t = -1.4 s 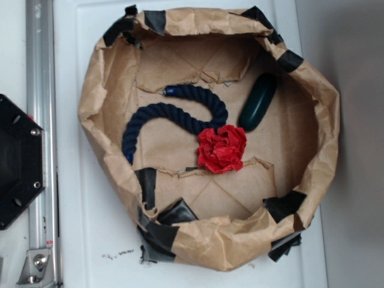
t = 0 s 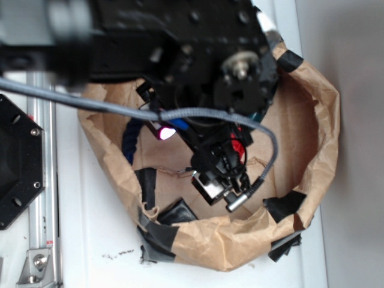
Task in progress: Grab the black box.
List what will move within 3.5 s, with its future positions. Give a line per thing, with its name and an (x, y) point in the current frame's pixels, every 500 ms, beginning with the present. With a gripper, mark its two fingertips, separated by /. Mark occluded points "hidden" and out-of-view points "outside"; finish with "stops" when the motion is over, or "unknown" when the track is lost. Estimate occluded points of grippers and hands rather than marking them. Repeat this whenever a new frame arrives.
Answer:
black robot gripper: (163, 133)/(200, 181) (158, 142)/(192, 190) (149, 142)/(183, 187) (149, 150)/(183, 190) (160, 173)/(192, 210) (167, 194)/(198, 230) (165, 202)/(196, 238) (164, 202)/(196, 236)

